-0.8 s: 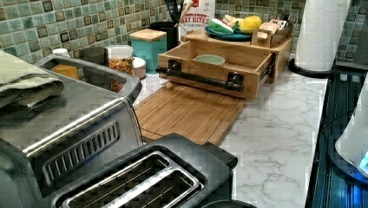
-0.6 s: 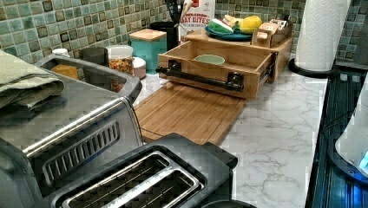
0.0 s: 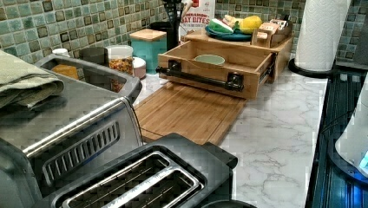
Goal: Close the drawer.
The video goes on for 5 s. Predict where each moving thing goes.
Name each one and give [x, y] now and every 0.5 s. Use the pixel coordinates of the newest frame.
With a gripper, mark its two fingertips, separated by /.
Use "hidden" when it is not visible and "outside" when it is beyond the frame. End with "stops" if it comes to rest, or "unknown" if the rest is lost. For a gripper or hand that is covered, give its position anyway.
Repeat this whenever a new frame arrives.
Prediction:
wooden drawer with black handle: [217, 67] [217, 67] [217, 67] [217, 67] [217, 67] [217, 67] [221, 64] [226, 59] [231, 56] [235, 53] [235, 53]
black robot gripper: [177, 28]/[174, 26] [172, 44]/[168, 42] [164, 64]/[160, 62] [169, 86]/[165, 85] [178, 92]/[173, 91] [187, 87]/[183, 86] [198, 79]/[194, 78] [207, 73]/[203, 72] [214, 67]/[210, 66] [220, 63]/[216, 62] [220, 63]/[216, 62]

